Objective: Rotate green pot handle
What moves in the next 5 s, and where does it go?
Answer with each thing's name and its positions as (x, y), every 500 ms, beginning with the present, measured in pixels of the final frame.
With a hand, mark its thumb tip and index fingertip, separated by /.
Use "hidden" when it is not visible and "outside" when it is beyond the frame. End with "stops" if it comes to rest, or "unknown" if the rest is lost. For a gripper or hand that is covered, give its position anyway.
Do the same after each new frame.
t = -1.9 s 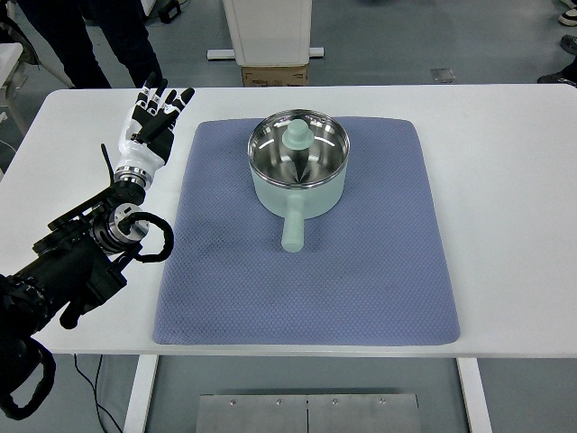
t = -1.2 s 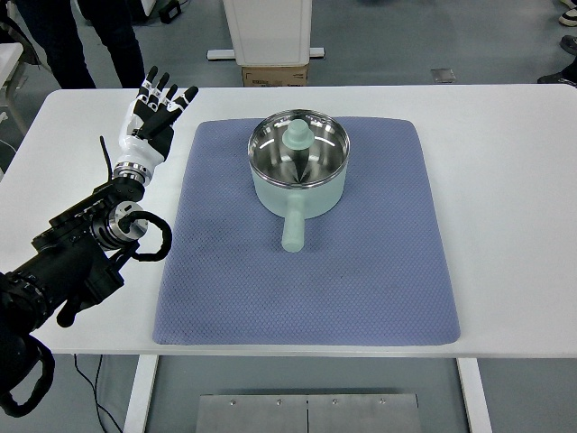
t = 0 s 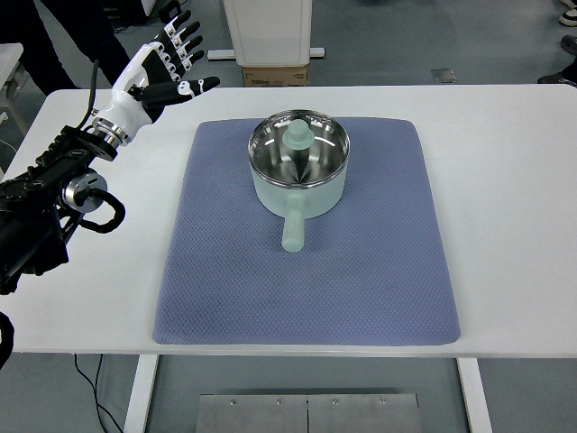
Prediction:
black and white robot hand: (218, 81)/(188, 13) (222, 78)/(213, 2) (255, 95)/(286, 0) (273, 164)/(355, 88) (283, 215)/(380, 177) (266, 234)/(360, 224) (271, 257)/(362, 256) (263, 269)/(354, 272) (241, 271)/(329, 274) (229, 270)/(317, 272) (212, 262)/(299, 262)

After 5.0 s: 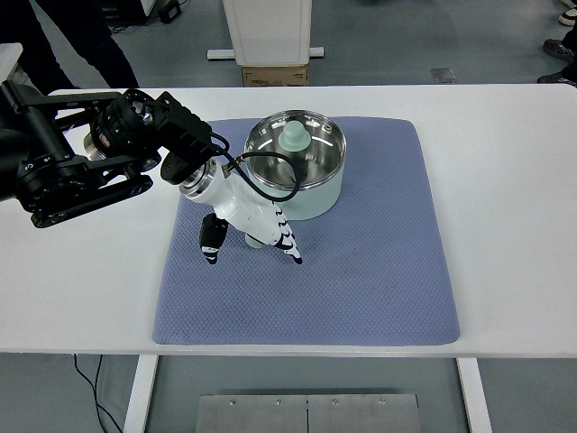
green pot with lid: (292, 170) (288, 169) (283, 166) (277, 163) stops
black and white robot hand: (213, 262)/(300, 262) (187, 256)/(274, 252) (164, 245)/(250, 235) (148, 234)/(231, 218) (145, 230)/(227, 213) (145, 228)/(227, 209) (152, 225)/(235, 201) (156, 171)/(235, 121) (186, 107)/(221, 22) (179, 38)/(158, 0) (173, 40)/(128, 10)

